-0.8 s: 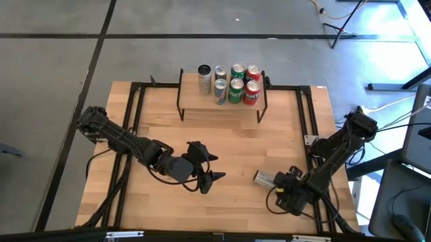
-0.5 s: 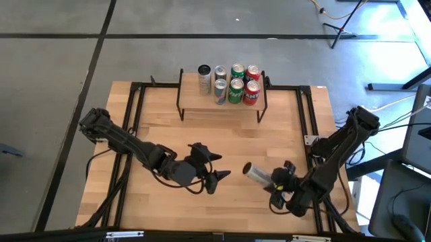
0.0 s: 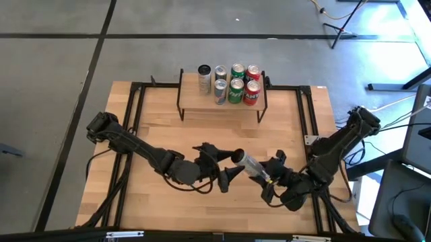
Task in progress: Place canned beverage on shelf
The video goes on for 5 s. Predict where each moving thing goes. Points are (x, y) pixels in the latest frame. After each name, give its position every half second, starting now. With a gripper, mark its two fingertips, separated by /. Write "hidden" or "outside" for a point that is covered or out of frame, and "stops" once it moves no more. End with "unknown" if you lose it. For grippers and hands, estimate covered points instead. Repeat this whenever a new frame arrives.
tall silver can with black top: (248, 163) (254, 143) (242, 138) (234, 132) (201, 93) stops
robot's left gripper: (238, 155)/(246, 167) (223, 140)/(233, 154) (238, 131)/(245, 147) (240, 120)/(244, 131) (206, 88)/(212, 97) (208, 85)/(213, 92) (206, 85)/(212, 93) (203, 80)/(211, 92) (178, 71)/(186, 82) (185, 125)/(185, 125) (178, 130)/(178, 131)
robot's right gripper: (248, 173)/(253, 162) (254, 156)/(259, 146) (243, 154)/(245, 143) (234, 144)/(237, 131) (244, 123)/(251, 108) (242, 118)/(251, 105) (240, 121)/(249, 108) (240, 121)/(249, 109) (239, 126)/(246, 113) (252, 124)/(252, 123) (274, 130)/(274, 128)

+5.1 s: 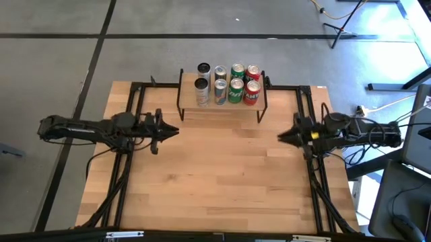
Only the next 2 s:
robot's left gripper: (179, 130)/(179, 132) (175, 134)/(175, 136) (173, 139)/(172, 141) stops

